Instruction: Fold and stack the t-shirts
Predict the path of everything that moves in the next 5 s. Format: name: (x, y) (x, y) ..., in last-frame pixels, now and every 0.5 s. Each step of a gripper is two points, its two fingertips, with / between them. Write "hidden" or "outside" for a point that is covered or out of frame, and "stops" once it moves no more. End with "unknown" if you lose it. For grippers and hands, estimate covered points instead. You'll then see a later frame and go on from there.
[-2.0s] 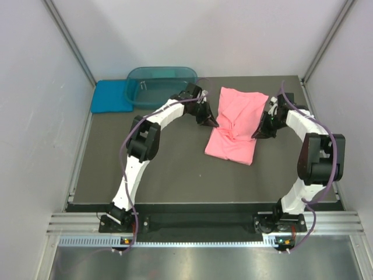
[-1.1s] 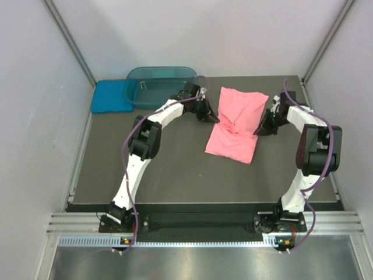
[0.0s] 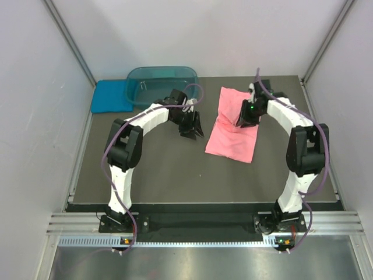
pink t-shirt: (237, 124) (237, 124) (237, 124) (237, 124) (237, 124) (236, 125) (234, 130) (232, 136) (235, 134) (236, 125) (236, 120)
robot's left gripper: (197, 139)/(204, 137) (202, 146)/(209, 145) (200, 148)/(209, 147) (203, 150)/(212, 148) (204, 151)/(213, 147) (208, 152)/(210, 152) (206, 155)/(206, 155) (202, 167)/(202, 167) (207, 153)/(207, 153) (216, 114)/(216, 114) (219, 103)/(219, 103)
robot's right gripper: (238, 125)/(242, 126) (232, 129)/(236, 130) (235, 123)/(244, 125) (248, 159)/(258, 164) (245, 157)/(252, 163) (247, 160)/(249, 161) (252, 165)/(252, 165) (250, 172)/(250, 172) (251, 170)/(251, 170) (257, 129)/(257, 129) (257, 116)/(257, 116)

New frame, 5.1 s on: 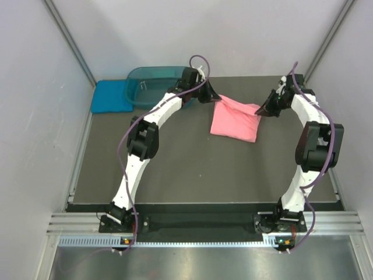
robot's left gripper: (220, 99)/(220, 99) (220, 100)/(220, 100) (213, 96)/(223, 90) (219, 101)/(221, 99) (227, 125)/(228, 125) (223, 128)/(224, 127) (227, 112)/(229, 111) (226, 109)/(227, 109) (223, 116)/(225, 115) (220, 126)/(221, 125) (217, 127)/(219, 127)
robot's right gripper: (257, 114)/(257, 114) (256, 113)/(256, 113) (255, 107)/(259, 112) (262, 102)/(265, 105) (252, 112)/(252, 112) (261, 104)/(262, 105) (248, 107)/(251, 109) (237, 132)/(237, 132) (241, 110)/(241, 111) (250, 108)/(250, 108) (217, 100)/(217, 100)

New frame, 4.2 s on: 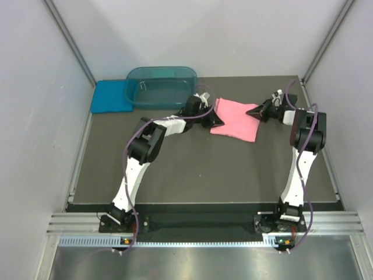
pink t-shirt: (236, 120) (239, 119) (242, 118) stops
teal plastic bin: (161, 87) (161, 87) (161, 87) (161, 87) (161, 87) (161, 87) (161, 90) (165, 93) (175, 93) (181, 92) (182, 92)
robot's left gripper: (222, 125)/(224, 124) (219, 127)/(220, 126) (215, 125)/(217, 125) (202, 118)/(211, 115) (191, 88)/(205, 88) (189, 100)/(200, 102) (194, 101)/(199, 102) (196, 106)/(201, 107) (210, 99)/(215, 100) (210, 100)/(223, 102) (220, 111)/(232, 113)
robot's right gripper: (247, 113)/(247, 113) (240, 106)/(240, 106) (212, 101)/(212, 101) (235, 96)/(235, 97) (256, 86)/(256, 88) (260, 116)/(265, 120) (262, 119)/(268, 123) (258, 119)/(264, 123) (258, 123)/(264, 127) (256, 125)/(262, 129) (250, 133)/(261, 140)

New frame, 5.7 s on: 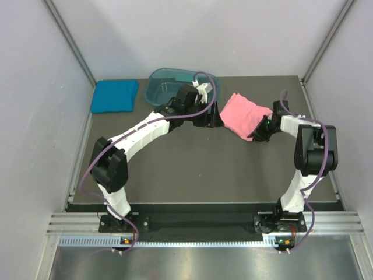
pink t-shirt: (245, 117) (247, 137) (252, 149) (252, 149) (252, 149) (252, 149) (247, 150) (224, 159) (192, 156) (165, 151) (139, 136)
robot's left gripper: (212, 124)/(224, 125) (208, 127)/(219, 127) (224, 140)/(237, 142) (227, 134)/(239, 139) (233, 129)/(243, 132) (239, 134)/(244, 134) (237, 134)/(237, 134) (203, 151)/(203, 151) (171, 146)/(171, 146) (146, 141)/(146, 141) (122, 130)/(122, 130)
robot's right gripper: (248, 137)/(250, 139) (255, 163)/(255, 163) (270, 162)/(284, 171) (269, 159)/(283, 166) (267, 158)/(282, 165) (266, 158)/(280, 165) (264, 157)/(279, 164) (255, 158)/(271, 163) (251, 160)/(267, 163) (249, 162)/(265, 164) (246, 163)/(262, 164)

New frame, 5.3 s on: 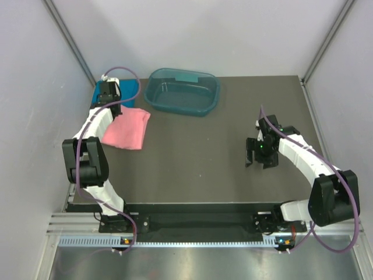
pink t-shirt: (125, 128) (126, 111) (124, 98) (124, 95) (124, 93) (123, 88) (120, 85) (116, 84) (115, 86) (114, 89) (113, 91)
robot's left gripper: (113, 112)/(113, 112) (116, 96)/(116, 96) (113, 81)/(113, 81) (111, 76)/(111, 76) (113, 75)/(113, 75) (113, 69)/(113, 69) (109, 69)/(109, 69) (101, 70)/(101, 70) (104, 76)/(104, 76) (103, 83)/(104, 83) (86, 82)/(102, 77)

